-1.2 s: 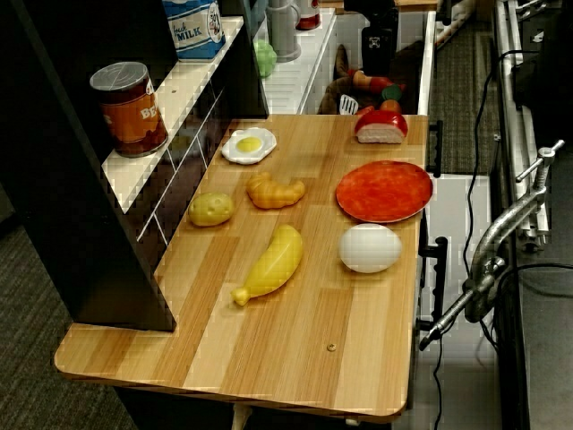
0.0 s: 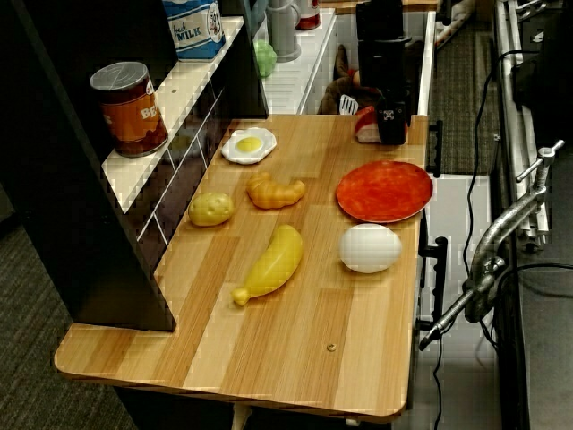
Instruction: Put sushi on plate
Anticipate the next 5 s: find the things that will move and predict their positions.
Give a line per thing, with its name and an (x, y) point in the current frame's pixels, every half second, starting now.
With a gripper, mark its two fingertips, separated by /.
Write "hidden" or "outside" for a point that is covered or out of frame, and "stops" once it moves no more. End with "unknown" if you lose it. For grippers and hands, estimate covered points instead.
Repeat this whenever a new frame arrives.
red and white toy sushi: (381, 127) (370, 114) (362, 108) (357, 111) (393, 139) (429, 166) (423, 169) (417, 171) stops
black robot gripper: (392, 142)/(388, 112) (385, 128)/(379, 104) (380, 122)/(374, 100) (379, 128)/(373, 105) (381, 144)/(376, 116) (382, 159)/(378, 126) (382, 159)/(378, 126) (382, 159)/(378, 126) (378, 116)/(374, 90) (372, 62)/(369, 45) (366, 7)/(364, 0)

